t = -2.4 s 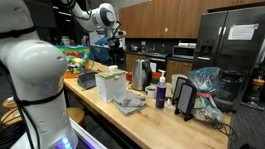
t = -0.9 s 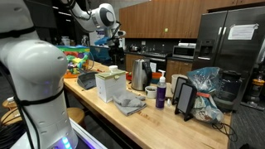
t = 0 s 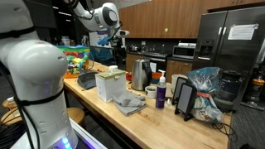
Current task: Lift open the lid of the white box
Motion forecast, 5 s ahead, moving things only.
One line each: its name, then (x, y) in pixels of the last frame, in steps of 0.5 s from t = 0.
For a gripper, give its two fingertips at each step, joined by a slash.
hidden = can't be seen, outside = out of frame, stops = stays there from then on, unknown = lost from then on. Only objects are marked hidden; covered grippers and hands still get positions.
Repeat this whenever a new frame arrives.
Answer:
gripper: (124, 65)/(118, 64) (127, 66)/(121, 65) (129, 69)/(121, 67) (128, 72)/(119, 68) (124, 73)/(115, 68) (122, 75)/(113, 70) (121, 76)/(112, 70) (120, 76)/(111, 69) (119, 76)/(111, 69) stops

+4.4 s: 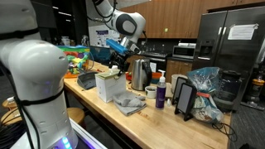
gripper: (118, 76)/(110, 69) (118, 76)/(110, 68) (117, 76)/(109, 68) (116, 76)/(108, 68) (116, 75)/(108, 68) (116, 75)/(108, 68) (116, 75)/(108, 68) (114, 76)/(105, 68) (112, 76)/(104, 67) (111, 75)/(102, 66) (111, 74)/(102, 65)

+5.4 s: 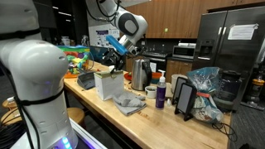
green and white box lid: (108, 73) (108, 72) (108, 71) (107, 69) (106, 67) (106, 67) (107, 71) stops
gripper: (111, 73)/(102, 64) (110, 72)/(101, 62) (109, 70)/(101, 60) (108, 68)/(100, 59) (107, 65)/(98, 56) (105, 60)/(95, 52) (102, 58)/(92, 50) (105, 60)/(96, 52) (109, 62)/(100, 54) (111, 64)/(103, 56) (113, 66)/(105, 58)

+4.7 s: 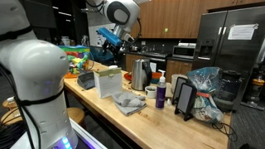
gripper: (112, 65)/(104, 57) (113, 67)/(105, 59) (114, 70)/(106, 62) (114, 74)/(106, 65) (115, 74)/(107, 65) (116, 75)/(108, 66) (116, 76)/(108, 66) (116, 75)/(109, 66) (116, 74)/(109, 65) (115, 74)/(108, 64) (114, 71)/(107, 61)

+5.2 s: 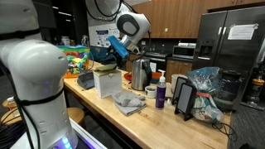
green and white box lid: (106, 67) (105, 65) (105, 64) (104, 63) (103, 62) (102, 62) (102, 62) (102, 62) (101, 62) (101, 63) (101, 64)
gripper: (114, 69)/(106, 59) (111, 66)/(103, 56) (106, 63)/(98, 54) (103, 61)/(93, 52) (102, 60)/(92, 52) (102, 59)/(92, 52) (101, 58)/(90, 51) (99, 59)/(88, 53) (98, 60)/(87, 54) (98, 62)/(87, 57) (99, 65)/(88, 59)

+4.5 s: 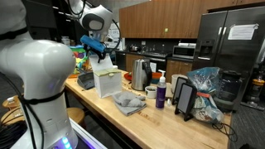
green and white box lid: (101, 63) (101, 64) (101, 66) (101, 67) (101, 69) (101, 71) stops
gripper: (98, 63)/(87, 57) (99, 65)/(88, 59) (99, 67)/(89, 61) (99, 68)/(89, 62) (100, 69)/(89, 64) (100, 71)/(90, 65) (100, 72)/(90, 66) (100, 72)/(90, 67) (100, 72)/(90, 68) stops

